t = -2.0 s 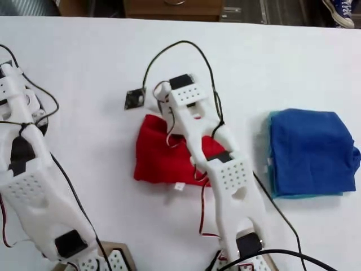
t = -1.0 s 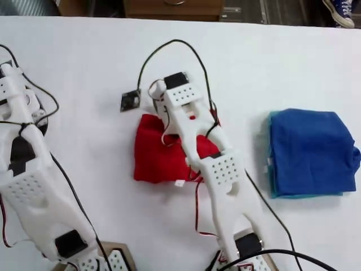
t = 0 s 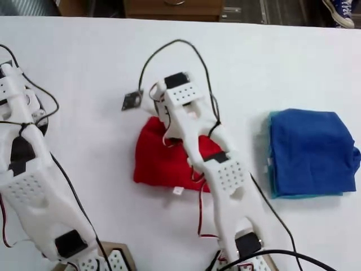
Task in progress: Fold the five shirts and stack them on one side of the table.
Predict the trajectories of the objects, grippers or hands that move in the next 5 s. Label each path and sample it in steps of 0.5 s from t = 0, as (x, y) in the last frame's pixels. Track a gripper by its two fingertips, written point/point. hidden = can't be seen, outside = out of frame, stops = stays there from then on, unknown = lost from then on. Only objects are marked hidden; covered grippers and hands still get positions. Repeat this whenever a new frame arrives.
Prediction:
red shirt: (179, 154) (182, 154) (185, 143) (187, 132) (202, 133) (229, 135) (287, 141) (303, 150) (307, 155) stops
left gripper: (25, 138)/(41, 136) (25, 138)/(41, 136) (26, 137)/(42, 135) (27, 135)/(42, 133) (32, 132)/(47, 131) (38, 129)/(54, 128) (50, 124)/(65, 124) (53, 123)/(68, 124) stops
right gripper: (178, 138)/(183, 133) (183, 127)/(188, 123) (194, 123)/(199, 118) (204, 118)/(209, 114) (223, 121)/(228, 116) (251, 126)/(256, 122) (310, 134)/(316, 131) (337, 135)/(343, 134) (345, 142)/(351, 143) (338, 141)/(345, 142) (333, 141)/(339, 142)

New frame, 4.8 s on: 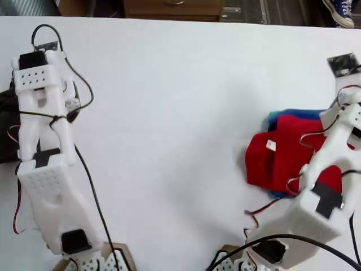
left gripper: (53, 123)/(69, 124) (58, 121)/(74, 123) (62, 120)/(78, 122) (62, 120)/(78, 122) (62, 120)/(78, 122) (62, 120)/(78, 122) (50, 123)/(65, 123) outside outside outside (8, 85)/(14, 85)
right gripper: (333, 138)/(339, 139) (333, 145)/(339, 146) (332, 138)/(339, 139) (330, 126)/(338, 128) (336, 129)/(348, 133) (332, 153)/(347, 158) (326, 158)/(343, 160) (278, 172)/(296, 164) (275, 175)/(292, 168) stops

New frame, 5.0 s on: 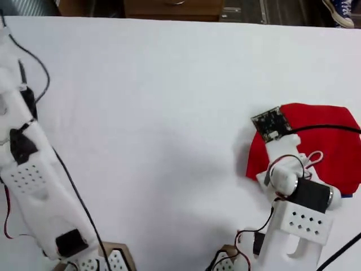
black shirt: (19, 123) (99, 110) (108, 127) (127, 136) (135, 139) (122, 133) (123, 134) (123, 134) (116, 133) (76, 130) (16, 129)
white printed shirt: hidden (90, 96) (116, 73) (151, 90) (185, 121) (169, 133) (170, 134) (170, 134) (169, 133) (147, 136) (84, 156)
left gripper: (8, 85)/(14, 85) (79, 62)/(86, 63) (69, 54)/(76, 55) (138, 72)/(145, 76) (161, 93)/(171, 97) (109, 109)/(129, 115) (79, 130)/(97, 136) (94, 144)/(108, 147) (92, 142)/(97, 144) (51, 138)/(56, 139) outside
right gripper: (275, 175)/(292, 169) (294, 176)/(313, 174) (297, 177)/(315, 175) (303, 179)/(322, 179) (304, 179)/(322, 180) (284, 176)/(302, 173) (250, 174)/(267, 164) (246, 176)/(262, 166) stops

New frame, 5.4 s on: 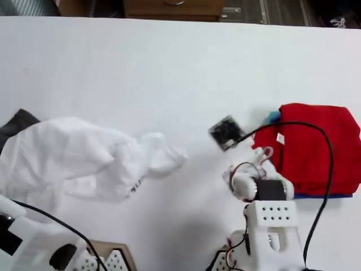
black shirt: (14, 135) (14, 135) (14, 135) (16, 137) (24, 143) (23, 149) (17, 151) stops
white printed shirt: (82, 161) (80, 162) (79, 163) (85, 161) (116, 151) (134, 147) (135, 149) stops
right gripper: (240, 177)/(256, 166) (171, 168)/(182, 147) (124, 168)/(127, 147) (136, 152)/(138, 144) (178, 120)/(182, 115) (204, 102)/(209, 98) (204, 109)/(214, 99) (172, 136)/(183, 117) (118, 167)/(125, 144) (89, 175)/(97, 154) (104, 153)/(108, 146)

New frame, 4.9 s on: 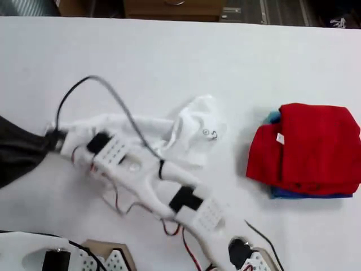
white printed shirt: (136, 149) (141, 147) (141, 147) (141, 148) (141, 148) (140, 143) (125, 138) (84, 137) (50, 125) (58, 117) (91, 134)
right gripper: (96, 163)/(99, 154) (130, 124)/(136, 117) (131, 123)/(142, 109) (106, 144)/(113, 128) (93, 153)/(96, 141) (98, 126)/(100, 119) (86, 103)/(88, 95) (54, 96)/(58, 83) (44, 77)/(52, 58) (72, 71)/(81, 55) (132, 84)/(139, 75)

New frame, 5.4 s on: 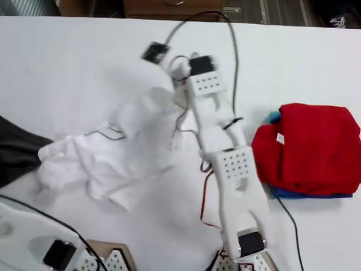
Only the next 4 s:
left gripper: outside (51, 145)/(72, 145) (55, 150)/(75, 150) (55, 149)/(75, 149) (45, 154)/(64, 152) (39, 159)/(58, 156) stops
right gripper: (180, 95)/(186, 90) (176, 99)/(186, 90) (152, 103)/(165, 89) (142, 116)/(152, 101) (141, 125)/(148, 109) (140, 122)/(147, 107) (140, 119)/(146, 105) (137, 125)/(141, 113) (134, 127)/(137, 119)

